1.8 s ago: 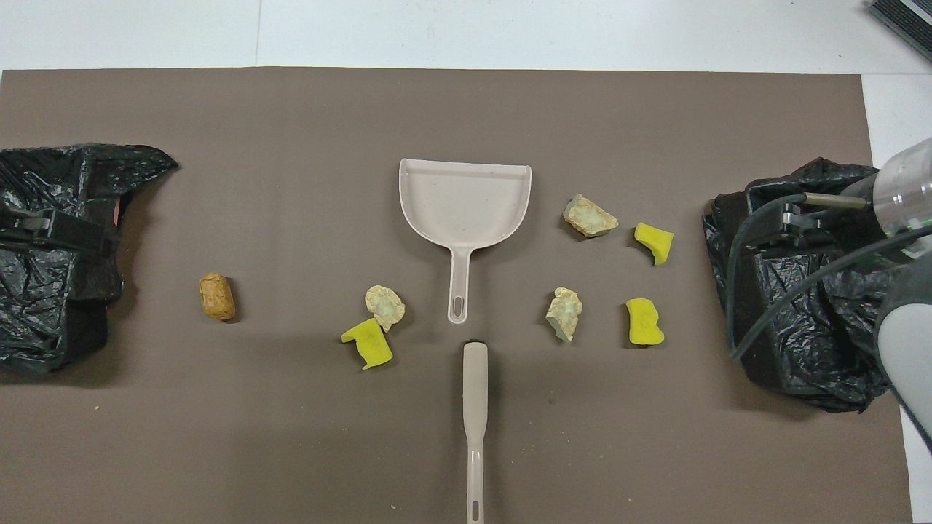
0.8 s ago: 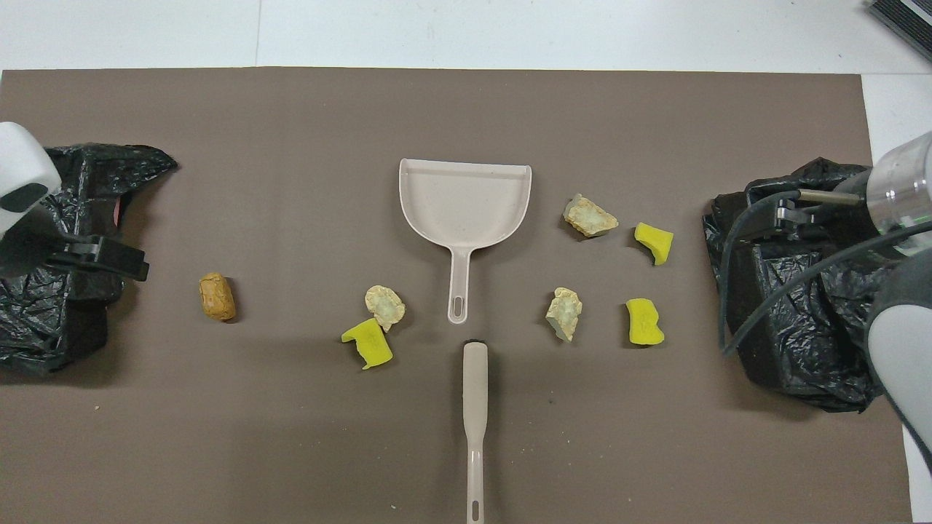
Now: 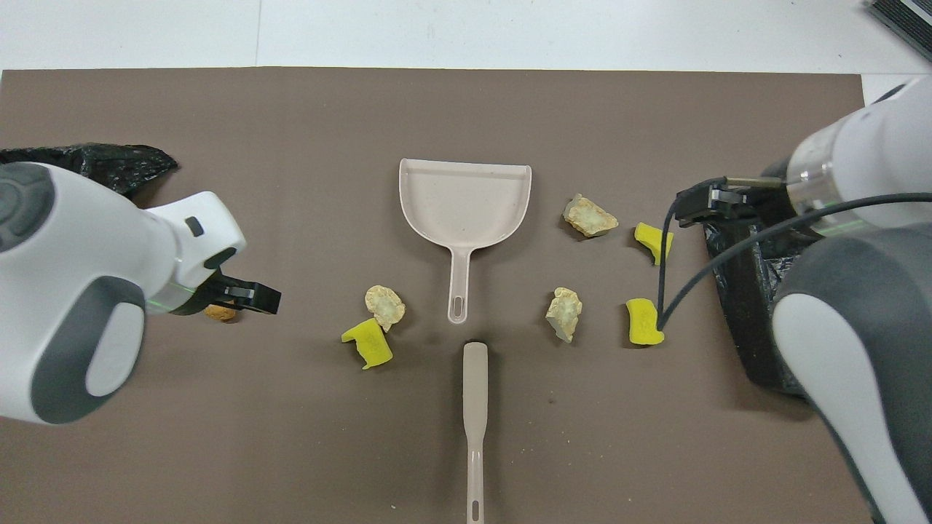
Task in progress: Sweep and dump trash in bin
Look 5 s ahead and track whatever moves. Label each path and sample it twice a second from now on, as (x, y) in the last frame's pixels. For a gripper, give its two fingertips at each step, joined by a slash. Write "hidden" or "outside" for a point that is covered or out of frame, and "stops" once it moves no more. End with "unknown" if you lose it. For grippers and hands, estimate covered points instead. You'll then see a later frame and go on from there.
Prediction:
beige dustpan: (463, 213) (463, 213) (463, 213) (463, 213) (463, 210) (480, 182) (501, 185) (513, 226) (507, 250) (484, 284) (454, 295)
beige hand brush: (475, 429) (475, 429) (475, 429) (475, 429) (467, 426) (436, 410) (363, 360) (274, 295) (213, 299) (179, 311) (267, 316)
brown bread roll: (217, 297) hidden hidden (217, 297) (217, 297) (217, 297) hidden hidden (217, 297) (222, 296) (298, 290)
rounded croissant piece: (384, 304) (384, 304) (384, 304) (384, 304) (384, 304) (384, 304) (359, 283) (316, 249) (330, 250) (351, 252) (353, 252)
yellow sponge piece: (368, 342) (368, 342) (368, 342) (368, 342) (368, 342) (368, 342) (358, 337) (341, 327) stops
robot's left gripper: (340, 334)/(278, 326) (443, 401)/(385, 393) (498, 458)/(442, 451) (503, 473)/(450, 468) (477, 464)/(462, 464) (454, 447)/(439, 448) (379, 390)/(364, 393) (279, 327)/(262, 331) (179, 325)/(162, 330) (204, 351)/(189, 355) (286, 349)/(271, 351)
robot's right gripper: (660, 220)/(591, 212) (543, 245)/(483, 237) (487, 263)/(433, 260) (488, 278)/(437, 275) (469, 281)/(451, 280) (500, 253)/(481, 256) (586, 239)/(573, 254) (604, 242)/(600, 262) (600, 243)/(601, 263) (544, 268)/(547, 286) (529, 270)/(532, 288)

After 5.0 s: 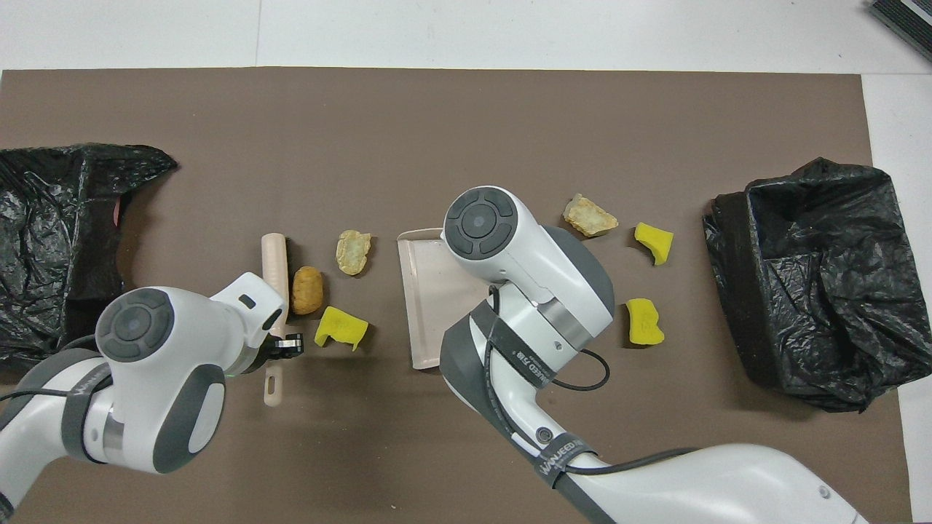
beige dustpan: (453, 295) (453, 295) (453, 295) (454, 298) (455, 302) (449, 315) (443, 332) (455, 322) (474, 297) (524, 267) (674, 271)
beige hand brush: (274, 316) (316, 313) (369, 317) (378, 325) (340, 342) (351, 370) (391, 386) (387, 363) (353, 348) (371, 366) (398, 396)
brown bread roll: (306, 290) (345, 287) (420, 307) (467, 320) (468, 324) (465, 337) (465, 352) (472, 344) (488, 324) (535, 298) (685, 305)
rounded croissant piece: (352, 252) (358, 249) (425, 269) (465, 282) (463, 287) (458, 299) (458, 310) (466, 298) (484, 272) (535, 241) (684, 244)
yellow sponge piece: (341, 327) (354, 335) hidden hidden (383, 343) (393, 340) (420, 335) (443, 322) (456, 298) (504, 267) (655, 273)
robot's left gripper: (291, 349)/(276, 351) (363, 354)/(349, 352) (416, 371)/(402, 366) (394, 352)/(379, 353) (358, 368)/(345, 376) (378, 415)/(364, 424) (414, 419)/(400, 422) (402, 397)/(387, 399) (362, 381)/(346, 383) (413, 429)/(397, 431) (436, 442)/(412, 445)
robot's right gripper: (529, 269)/(532, 288) (529, 270)/(532, 288) (530, 269)/(533, 287) (531, 267)/(534, 285) (526, 269)/(531, 286) (523, 285)/(529, 302) (524, 292)/(530, 309) (533, 285)/(538, 302) (568, 259)/(572, 278) (680, 225)/(682, 246) (838, 230)/(841, 251)

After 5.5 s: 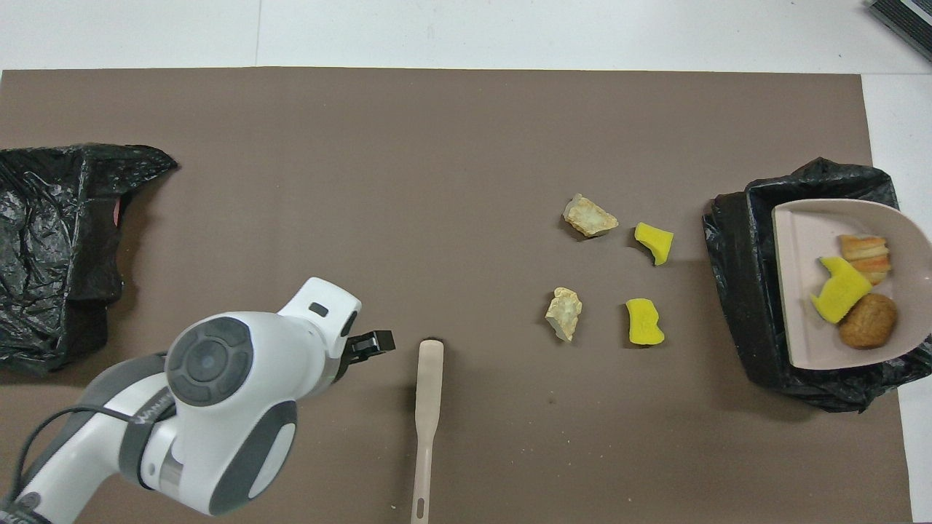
beige dustpan: (858, 284) (891, 285) (900, 293) (910, 290) (920, 272) (847, 236) (708, 174) (554, 132) (479, 146) (453, 168) (440, 183)
brown bread roll: (868, 320) (900, 321) (879, 335) (826, 355) (799, 365) stops
rounded croissant piece: (865, 258) (897, 257) (881, 269) (821, 280) (785, 282) hidden (785, 282) stops
yellow sponge piece: (840, 290) (870, 291) (852, 301) (818, 315) (805, 322) stops
robot's left gripper: (381, 346)/(326, 363) (271, 279)/(213, 296) (202, 240)/(140, 249) (137, 243)/(62, 246) (123, 249)/(47, 247) (116, 248)/(38, 247) (113, 248)/(34, 247) (114, 249)/(35, 248) (118, 254)/(40, 251) (121, 264)/(44, 262) (129, 272)/(52, 269)
robot's right gripper: outside outside outside outside outside outside (754, 190)/(739, 210) (582, 200)/(563, 208) (460, 240)/(442, 239) (443, 250)/(425, 249) (438, 256)/(420, 254)

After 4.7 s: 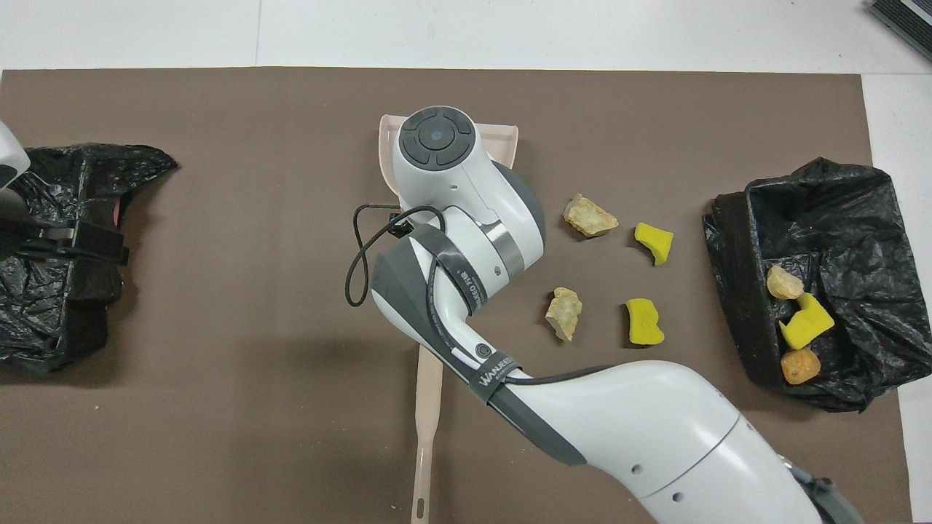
beige dustpan: (446, 175) (435, 191) (435, 191) (435, 191) (435, 191) (435, 191) (435, 191) (420, 186) (385, 174) (392, 178) (400, 202)
beige hand brush: (425, 428) (425, 428) (425, 428) (425, 428) (425, 428) (425, 428) (426, 429) (469, 428) (577, 423) (654, 406) (656, 392)
robot's left gripper: (123, 271)/(46, 268) (143, 264)/(67, 259) (188, 242)/(117, 235) (270, 222)/(205, 216) (378, 232)/(319, 230) (441, 252)/(385, 251) (449, 262)/(402, 258) (422, 246)/(404, 245) (358, 232)/(341, 226) (335, 221)/(322, 208) (318, 224)/(312, 207)
robot's right gripper: (443, 252)/(425, 251) (439, 258)/(410, 255) (444, 258)/(392, 253) (461, 364)/(398, 358) (451, 460)/(392, 451) (452, 478)/(397, 470) (434, 474)/(411, 470) (438, 479)/(423, 476) (569, 479)/(552, 474) (658, 445)/(641, 437) (665, 436)/(649, 429)

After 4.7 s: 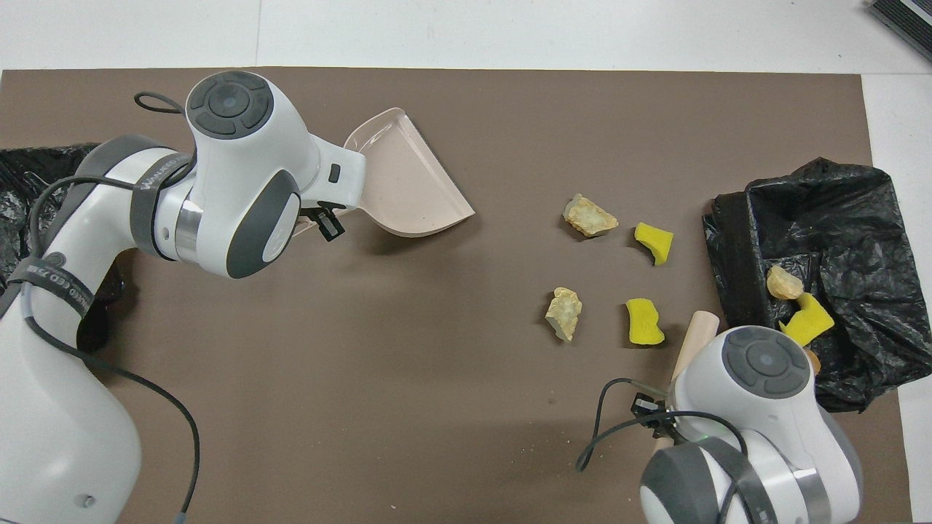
beige dustpan: (398, 182) (402, 212) (431, 249) (451, 277) (449, 278) (442, 272) (441, 267) (445, 267) (447, 269) (451, 277) (454, 285)
beige hand brush: (676, 400) (647, 387) (556, 381) (488, 373) (497, 345) (555, 291) (653, 269) (687, 264) (649, 271) (579, 289) (512, 309)
pointed croissant piece: (564, 313) (564, 313) (508, 320) (461, 323) (443, 319) (445, 313) (448, 309) (452, 309) (455, 311) (457, 318) (459, 326)
yellow sponge piece: (644, 322) (639, 319) (545, 298) (466, 280) (436, 272) (432, 266) (431, 263) (433, 263) (433, 266) (433, 275) (433, 284)
wedge-shaped croissant piece: (588, 217) (588, 217) (588, 217) (588, 217) (588, 217) (588, 217) (588, 217) (588, 217) (587, 217) (537, 224) (482, 233)
yellow sponge piece: (654, 242) (654, 242) (654, 242) (654, 242) (654, 242) (654, 242) hidden (645, 244) (611, 253) (541, 274) (471, 295)
robot's left gripper: (328, 220)/(318, 206) (322, 232)/(318, 215) (341, 252)/(341, 234) (368, 287)/(368, 269) (366, 287)/(366, 269) (361, 286)/(359, 269) (362, 288)/(359, 270) (367, 298)/(362, 281) (369, 303)/(363, 286) (372, 311)/(367, 294) (376, 317)/(371, 300)
robot's right gripper: (673, 441)/(657, 433) (650, 429)/(635, 423) (564, 407)/(549, 403) (491, 421)/(475, 421) (519, 381)/(504, 384) (586, 316)/(570, 319) (672, 292)/(655, 293) (708, 290)/(692, 290) (679, 297)/(663, 301) (569, 334)/(555, 339) (539, 351)/(524, 357)

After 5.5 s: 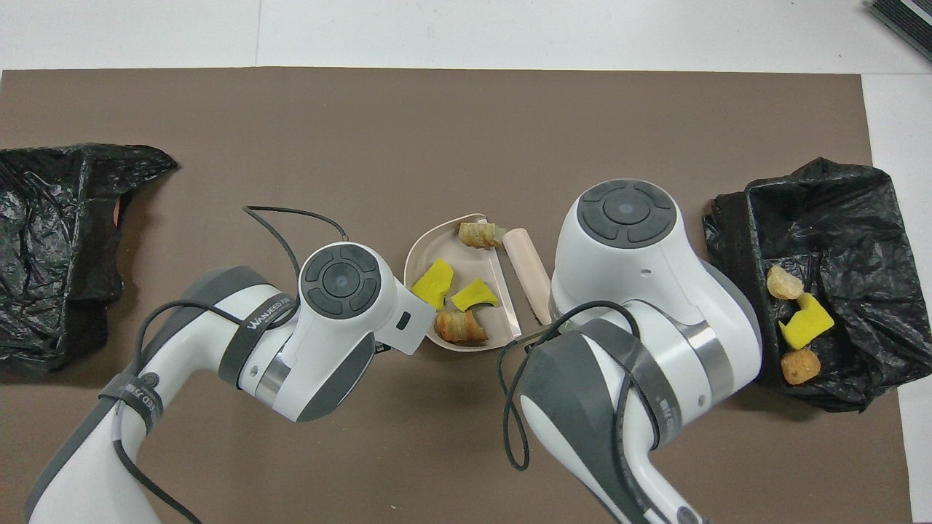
beige dustpan: (454, 285) (454, 285) (454, 285) (456, 290) (430, 276) (380, 253) (308, 232) (228, 225) (115, 234) (19, 261) (0, 266)
beige hand brush: (552, 316) (594, 267) (571, 271) (529, 312) (527, 341) (515, 384) (494, 428) (488, 433) (483, 431) stops
pointed croissant piece: (460, 327) (460, 327) (460, 327) (459, 331) (431, 317) (380, 296) (308, 276) (230, 270) (115, 281) (16, 304) hidden
yellow sponge piece: (433, 284) (433, 284) (433, 284) (434, 286) (408, 272) (357, 250) (286, 227) (209, 220) (95, 226) (1, 243) hidden
wedge-shaped croissant piece: (482, 234) (482, 234) (482, 234) (471, 258) (443, 250) (394, 228) (326, 209) (250, 201) (136, 208) (31, 232) (0, 240)
yellow sponge piece: (473, 295) (473, 295) (473, 295) (476, 300) (450, 289) (398, 268) (326, 248) (248, 241) (133, 251) (27, 278) (0, 285)
robot's left gripper: (376, 317)/(371, 300) (376, 317)/(371, 300) (376, 316)/(371, 299) (376, 314)/(373, 296) (361, 303)/(358, 285) (293, 267)/(292, 249) (210, 241)/(210, 222) (129, 233)/(131, 213) outside outside outside
robot's right gripper: (580, 360)/(563, 366) (623, 295)/(607, 300) (602, 301)/(587, 307) (549, 361)/(534, 368) (575, 385)/(557, 390) (538, 433)/(521, 435) (500, 478)/(484, 478) (503, 480)/(487, 480) (495, 476)/(479, 476) (499, 475)/(463, 477) (515, 423)/(464, 419)

